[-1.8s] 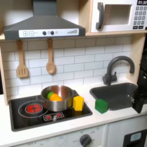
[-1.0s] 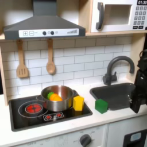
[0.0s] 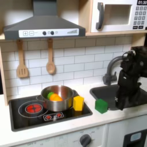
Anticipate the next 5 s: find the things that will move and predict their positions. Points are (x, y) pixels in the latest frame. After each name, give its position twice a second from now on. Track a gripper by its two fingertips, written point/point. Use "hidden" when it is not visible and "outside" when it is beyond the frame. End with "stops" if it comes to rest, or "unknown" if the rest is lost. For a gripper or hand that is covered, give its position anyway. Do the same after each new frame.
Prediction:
green cube: (101, 106) (101, 106) (101, 106) (101, 106) (101, 106) (101, 106) (101, 106) (100, 107) (99, 105) (98, 102) (92, 101)
gripper: (119, 108)/(128, 103) (112, 107)/(120, 101) (105, 106)/(113, 101) (102, 106)/(109, 101) (101, 107)/(108, 102) (99, 108)/(106, 103) (97, 110)/(104, 105) (98, 108)/(102, 106) (98, 108)/(102, 106) (96, 102)/(100, 99) (94, 100)/(98, 96)

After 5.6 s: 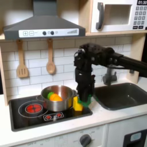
green cube: (85, 99) (71, 103) (56, 107) (44, 111) (35, 117) (27, 122) (22, 121) (23, 119) (27, 116) (28, 115) (28, 115)
gripper: (83, 101)/(86, 97) (69, 104)/(72, 100) (55, 107)/(58, 102) (41, 112)/(45, 107) (34, 117)/(37, 112) (25, 124)/(28, 119) (19, 123)/(23, 118) (20, 120)/(24, 115) (26, 118)/(30, 113) (31, 118)/(37, 109) (33, 111)/(39, 102)

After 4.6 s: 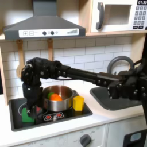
gripper: (31, 116)/(37, 107) (36, 109)/(42, 100) (59, 102)/(65, 94) (71, 100)/(77, 92) (75, 101)/(79, 93) (82, 103)/(85, 95) (84, 103)/(86, 95) (79, 102)/(81, 95) (75, 102)/(77, 95) (76, 106)/(77, 99) (79, 108)/(81, 101)

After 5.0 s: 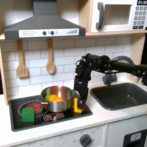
yellow block: (79, 105) (77, 105) (79, 105) (81, 104) (83, 104) (82, 108) (80, 112) hidden hidden hidden hidden
gripper: (79, 108)/(81, 101) (79, 107)/(80, 103) (79, 107)/(80, 103) (81, 107)/(83, 103) (85, 106)/(86, 101) (78, 99)/(79, 94) (75, 92)/(75, 91) (74, 94)/(75, 92) (78, 90)/(83, 84) (79, 89)/(84, 83) (75, 82)/(81, 76)

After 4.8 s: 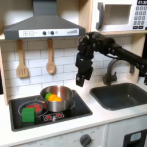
steel pot: (56, 99) (56, 99) (56, 99) (56, 99) (56, 99) (56, 99) (56, 99) (56, 99) (56, 99) (60, 100) (66, 100)
toy carrot: (54, 98) (54, 98) (54, 98) (54, 98) (54, 98) (54, 98) (54, 98) (54, 98) (52, 99) (56, 100) (63, 100)
gripper: (78, 85)/(84, 79) (71, 83)/(76, 77) (62, 89)/(66, 82) (61, 95)/(64, 88) (62, 94)/(65, 87) (63, 95)/(66, 89) (60, 97)/(63, 91) (54, 101)/(58, 95) (55, 104)/(58, 98) (54, 106)/(58, 99) (66, 103)/(69, 97)

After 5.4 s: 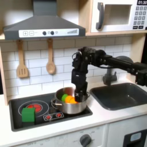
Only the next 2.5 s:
gripper: (77, 101)/(80, 95) (77, 98)/(80, 93) (71, 85)/(75, 79) (83, 87)/(88, 81) (97, 94)/(104, 88) (108, 104)/(117, 98)

